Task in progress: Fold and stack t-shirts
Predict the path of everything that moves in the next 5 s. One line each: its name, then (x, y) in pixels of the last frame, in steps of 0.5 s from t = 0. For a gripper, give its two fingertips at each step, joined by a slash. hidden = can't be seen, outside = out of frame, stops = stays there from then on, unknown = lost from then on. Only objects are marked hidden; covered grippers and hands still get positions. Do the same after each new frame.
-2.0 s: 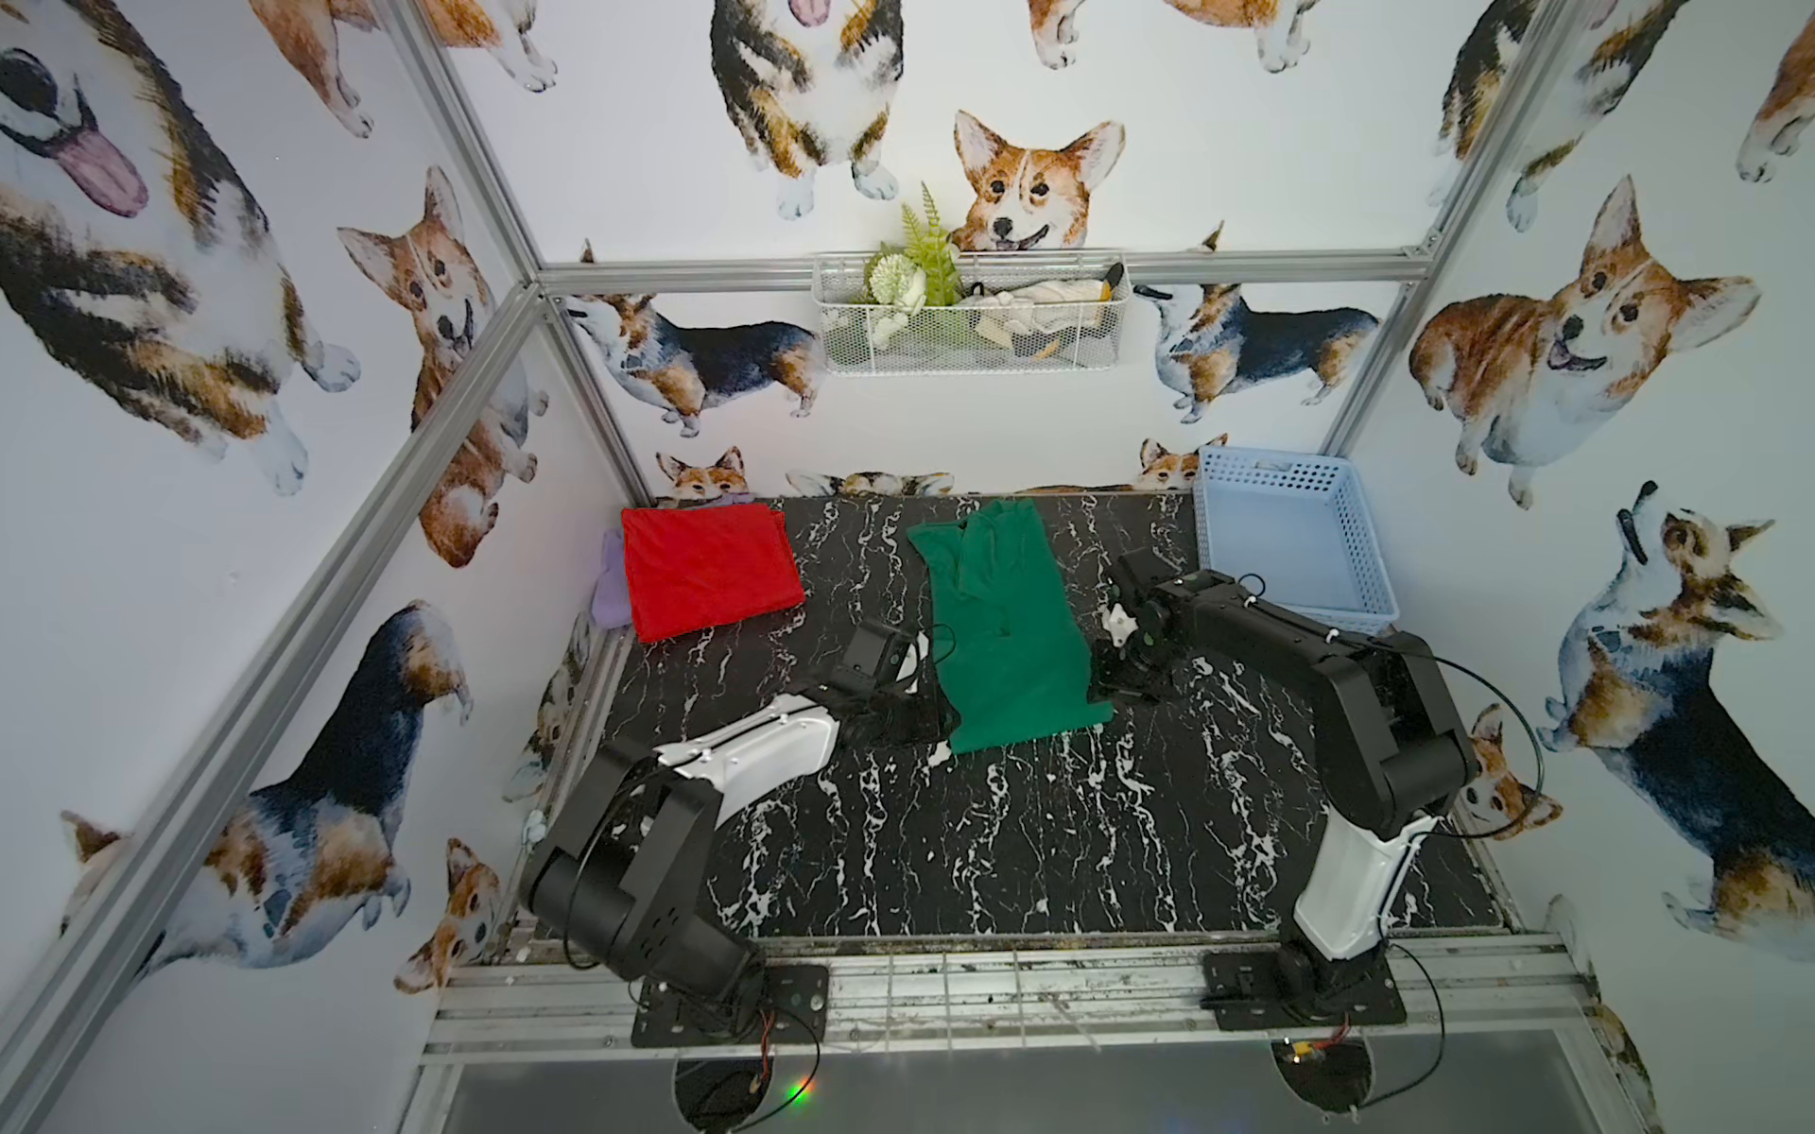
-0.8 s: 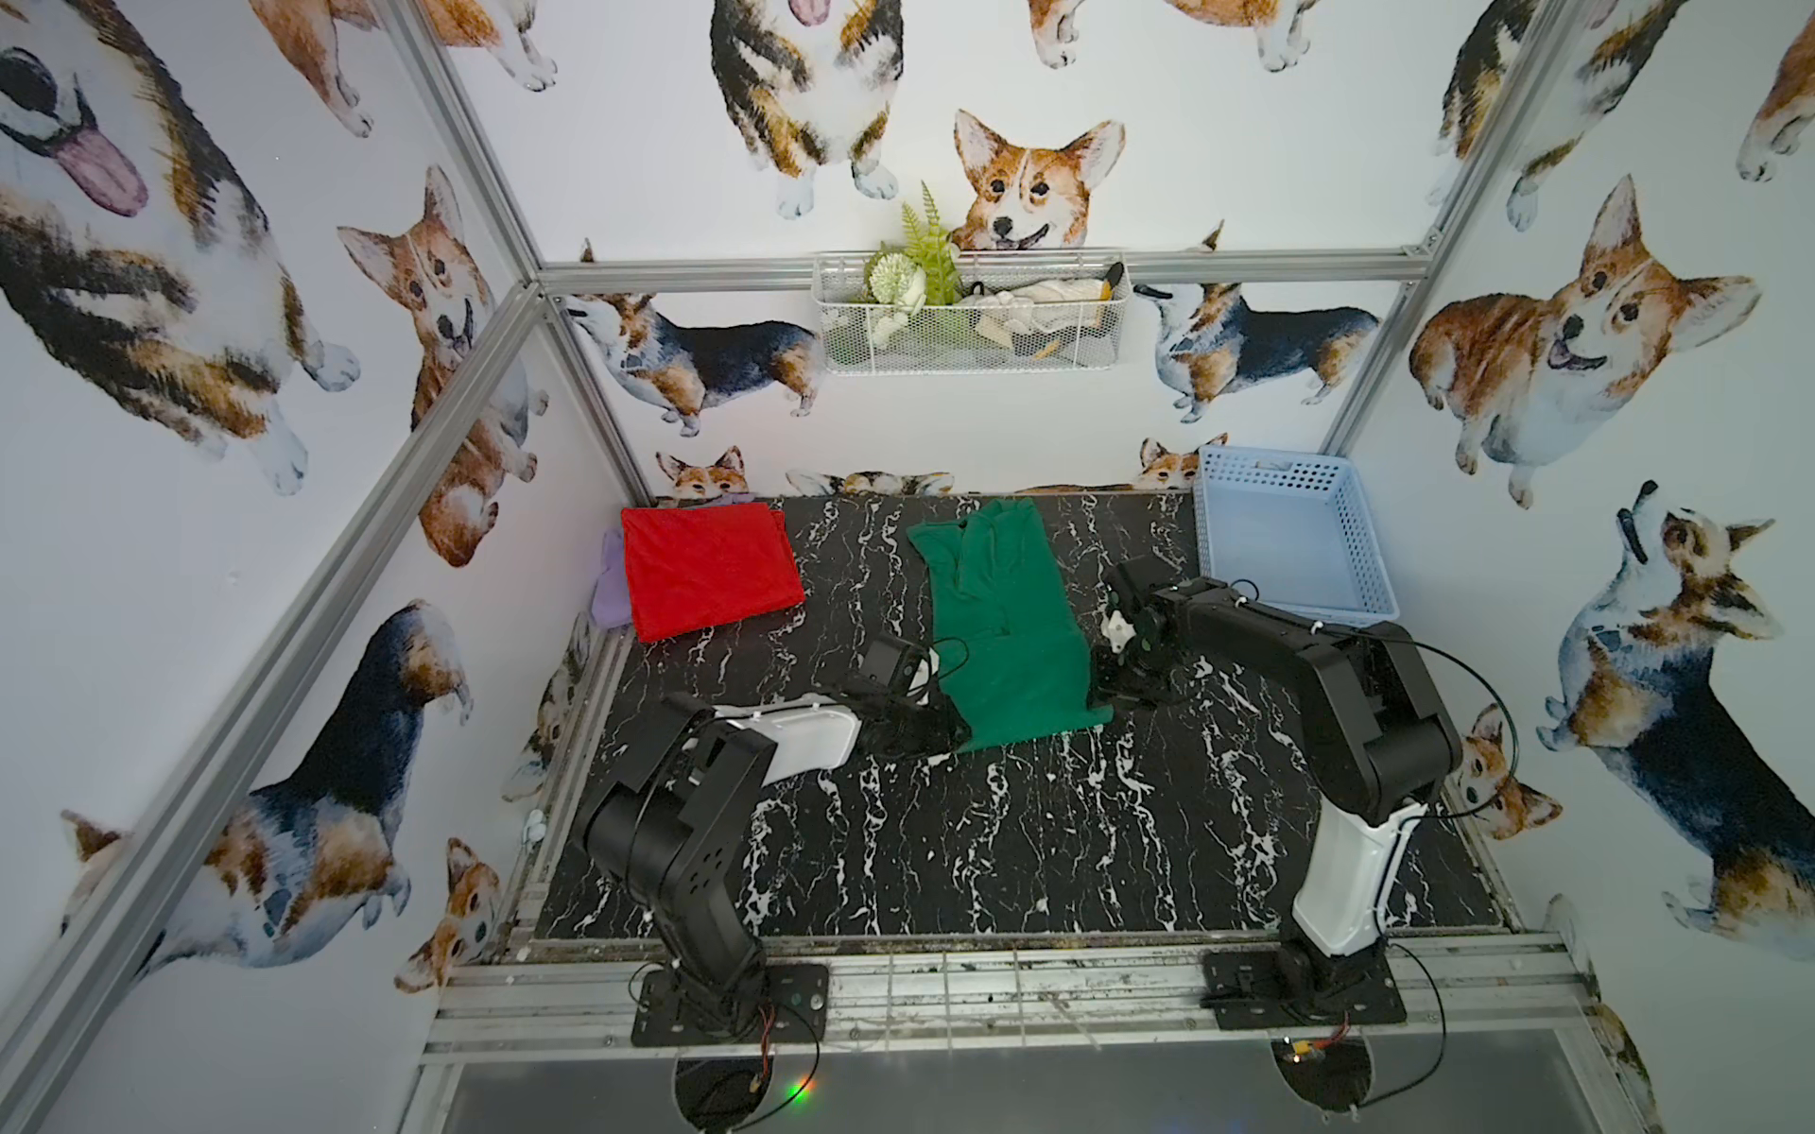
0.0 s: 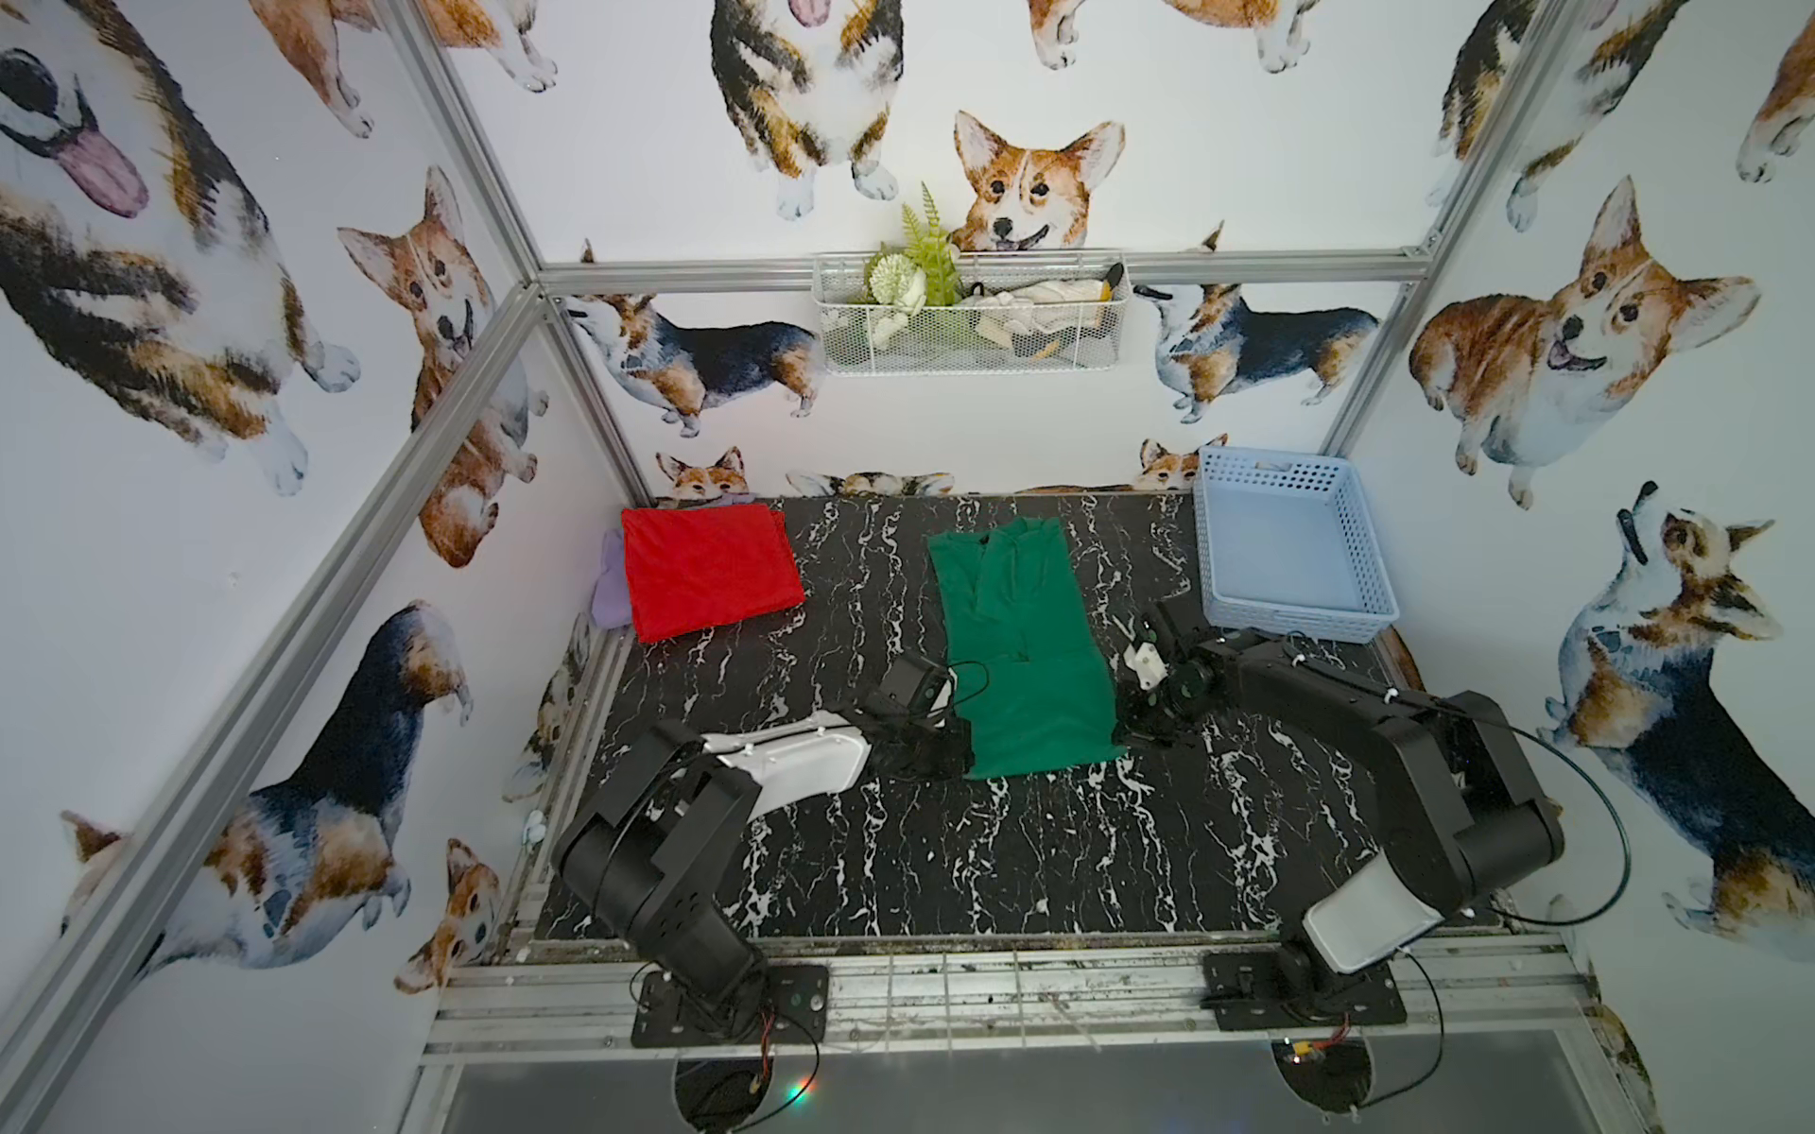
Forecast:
green t-shirt: (1024, 652) (1019, 647) (1014, 643) (1009, 632) (1001, 627) stops
robot's left gripper: (970, 758)/(972, 757) (983, 814)/(986, 814) (941, 685)/(943, 685) (931, 615)/(933, 614) (924, 591)/(928, 590) (907, 584)/(924, 580) (924, 604)/(939, 600) (927, 611)/(941, 607) (925, 615)/(934, 613) (951, 568)/(959, 565) (929, 587)/(936, 586)
robot's right gripper: (1115, 738)/(1117, 738) (1135, 753)/(1137, 753) (1105, 641)/(1107, 641) (1067, 560)/(1069, 560) (1053, 557)/(1057, 557) (1052, 555)/(1082, 558) (1058, 567)/(1088, 571) (1065, 579)/(1095, 583) (1058, 578)/(1087, 582) (1033, 620)/(1060, 624) (1028, 634)/(1053, 638)

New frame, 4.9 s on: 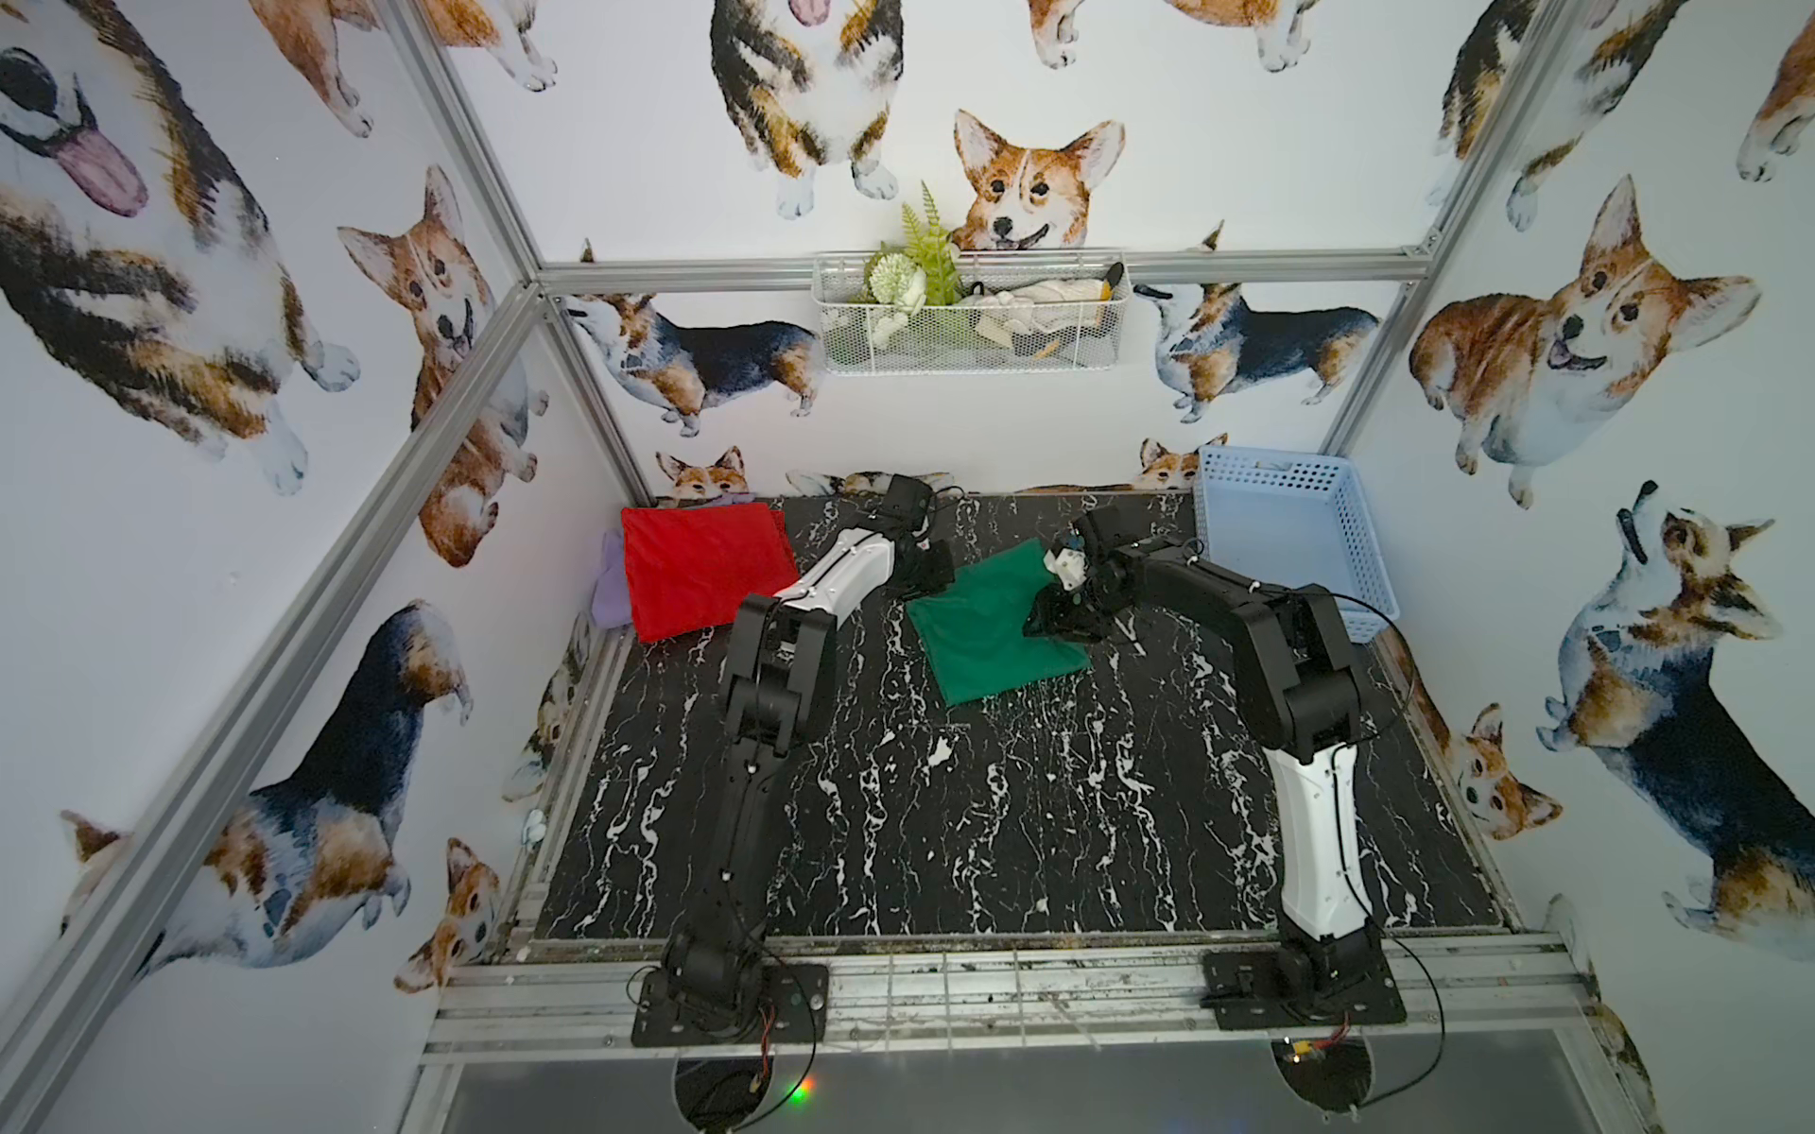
robot's left gripper: (936, 584)/(944, 582) (927, 584)/(935, 582) (927, 584)/(937, 582) (931, 627)/(942, 626) (941, 661)/(951, 660) (945, 667)/(955, 666) (946, 659)/(956, 658) (943, 659)/(953, 659) (910, 635)/(921, 634) (881, 659)/(898, 652) (895, 656)/(913, 647)
robot's right gripper: (1027, 633)/(1052, 637) (1022, 645)/(1049, 649) (1013, 661)/(1040, 665) (1031, 590)/(1059, 595) (1032, 598)/(1057, 603) (1038, 590)/(1063, 595) (1039, 572)/(1066, 576) (1023, 604)/(1047, 609) (1027, 604)/(1052, 608) (1060, 628)/(1090, 632) (1081, 683)/(1126, 688)

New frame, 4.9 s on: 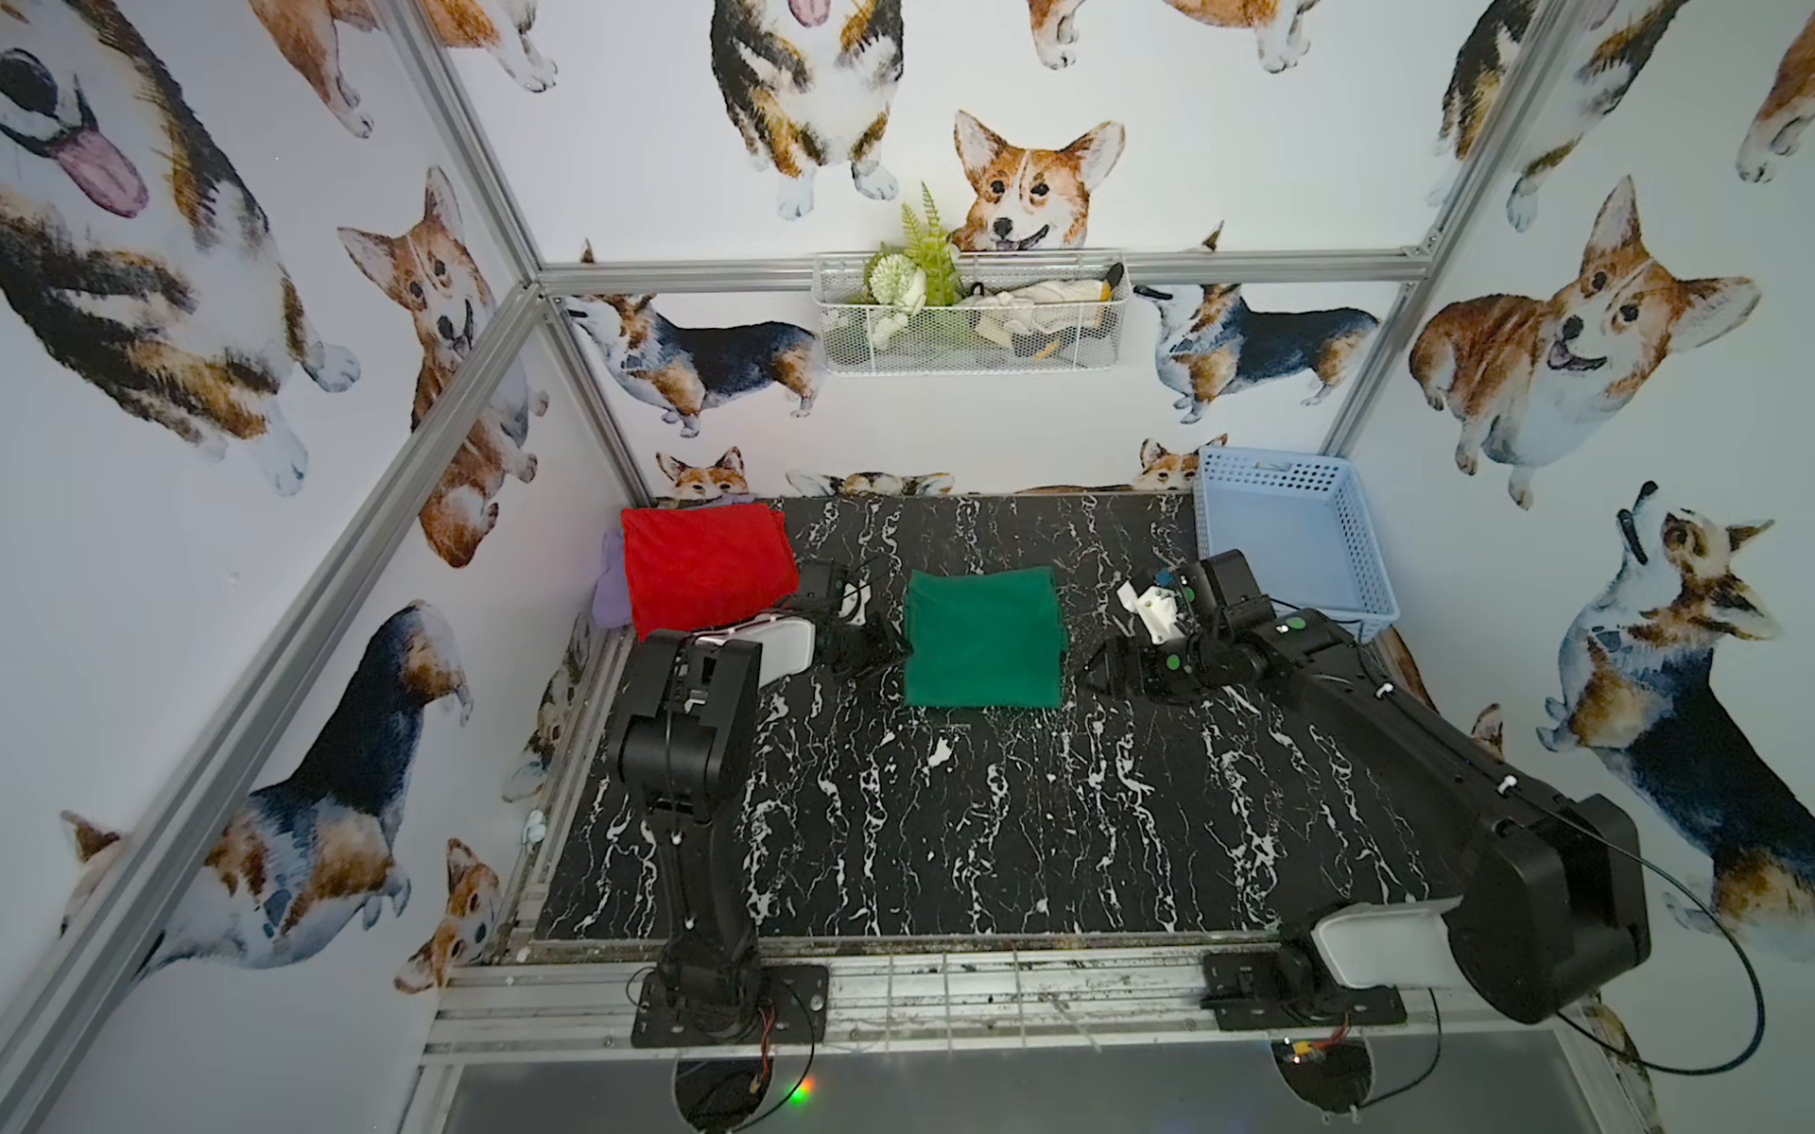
green t-shirt: (984, 638) (984, 638) (993, 635) (970, 612) (883, 581) (797, 549) (757, 558) stops
robot's left gripper: (893, 657)/(910, 648) (915, 647)/(930, 637) (943, 641)/(944, 640) (916, 598)/(918, 596) (822, 538)/(825, 537) (752, 517)/(756, 516) (690, 545)/(712, 536) (639, 587)/(677, 568) (694, 550)/(723, 529) (699, 575)/(726, 555) (685, 587)/(742, 547)
robot's right gripper: (1079, 679)/(1122, 685) (1089, 687)/(1141, 692) (1091, 686)/(1145, 693) (1103, 713)/(1157, 721) (1118, 735)/(1171, 743) (1117, 736)/(1170, 744) (1120, 736)/(1173, 743) (1122, 738)/(1173, 743) (1123, 739)/(1174, 744) (1122, 738)/(1174, 744) (1176, 704)/(1244, 720)

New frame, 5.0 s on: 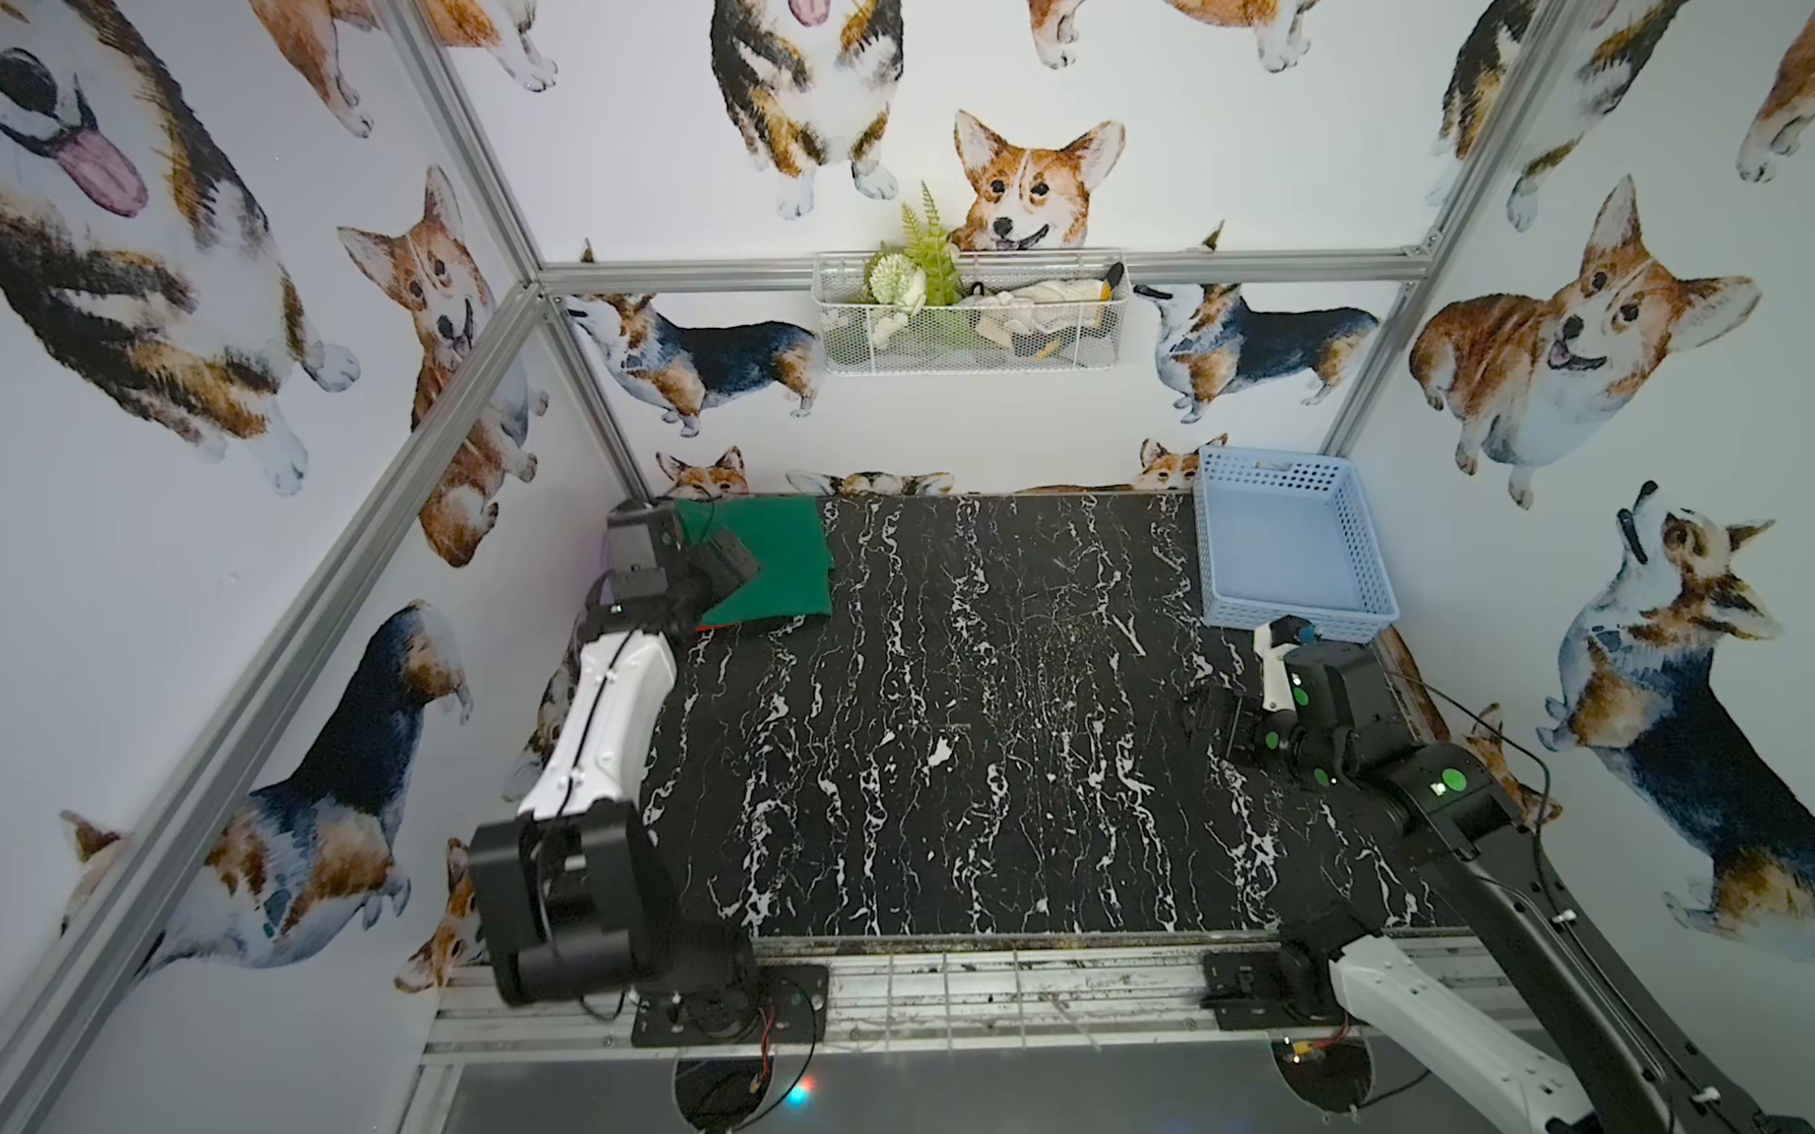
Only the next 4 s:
robot's left gripper: (685, 587)/(742, 547) (708, 686)/(775, 657) (712, 693)/(785, 681) (729, 656)/(798, 657) stops
robot's right gripper: (1176, 704)/(1244, 720) (1231, 692)/(1312, 710) (1238, 682)/(1322, 692) (1221, 667)/(1297, 673) (1201, 643)/(1273, 642) (1206, 696)/(1277, 696) (1212, 644)/(1279, 647) stops

